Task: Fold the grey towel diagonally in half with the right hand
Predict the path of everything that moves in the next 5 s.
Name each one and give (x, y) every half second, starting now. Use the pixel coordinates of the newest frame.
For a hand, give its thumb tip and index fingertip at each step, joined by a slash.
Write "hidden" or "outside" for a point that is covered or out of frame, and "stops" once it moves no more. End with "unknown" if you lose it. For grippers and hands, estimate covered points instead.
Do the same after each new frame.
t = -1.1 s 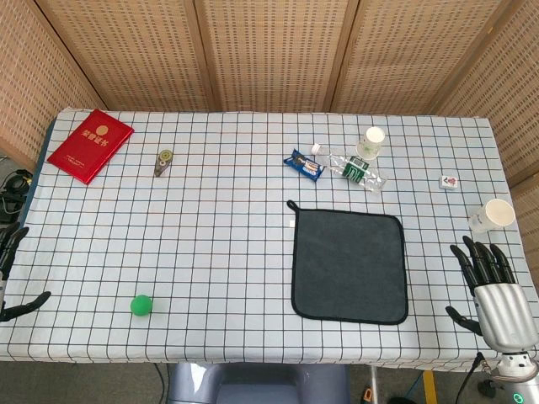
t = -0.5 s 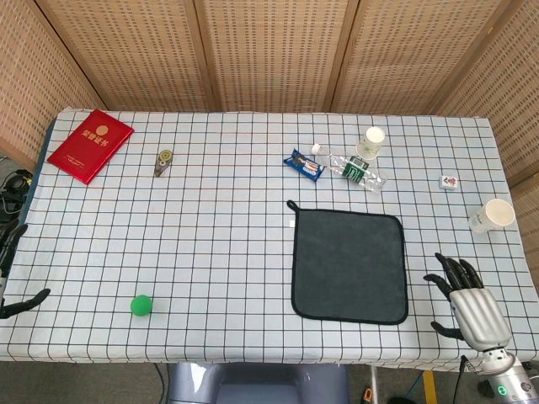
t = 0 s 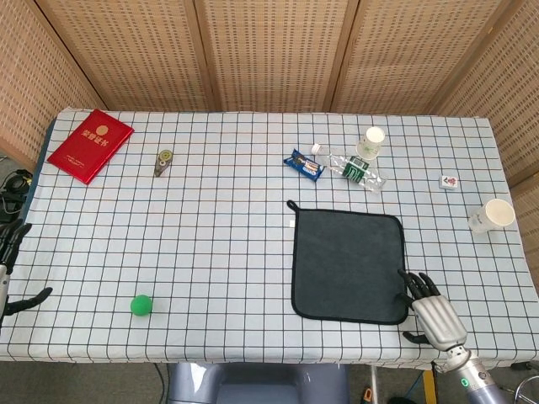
grey and yellow towel: (349, 266) (349, 266) (349, 266) (349, 265) (349, 265) (349, 266) (344, 261) (339, 255) (337, 250) stops
left robot hand: (51, 290)/(31, 225) (51, 290)/(31, 225) (49, 288)/(29, 224) (49, 288)/(28, 223) (50, 288)/(29, 224) (50, 288)/(29, 224) (48, 286)/(25, 221) (43, 282)/(20, 218) (41, 279)/(17, 215) stops
right robot hand: (403, 333)/(397, 296) (399, 332)/(389, 298) (398, 324)/(389, 293) (396, 318)/(389, 292) (396, 311)/(389, 293) (394, 307)/(391, 291) (378, 275)/(374, 261) (352, 246)/(347, 233) (331, 233)/(325, 220) (322, 229)/(316, 216) (320, 227)/(313, 214)

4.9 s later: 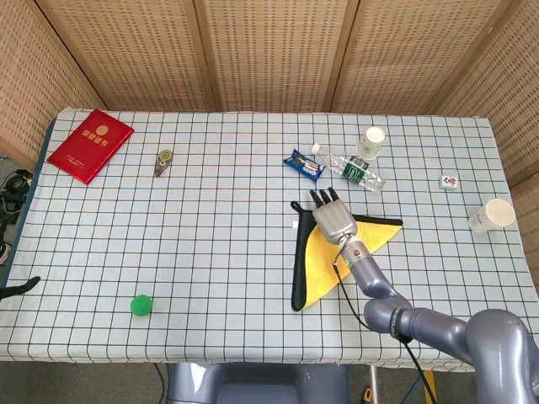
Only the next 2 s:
left robot hand: (40, 278)/(15, 214) (38, 278)/(14, 214) (38, 277)/(13, 214) (44, 281)/(19, 217) (52, 287)/(31, 222)
right robot hand: (320, 227)/(314, 215) (319, 227)/(310, 207) (322, 233)/(304, 186) (343, 239)/(328, 187) (400, 279)/(396, 221)

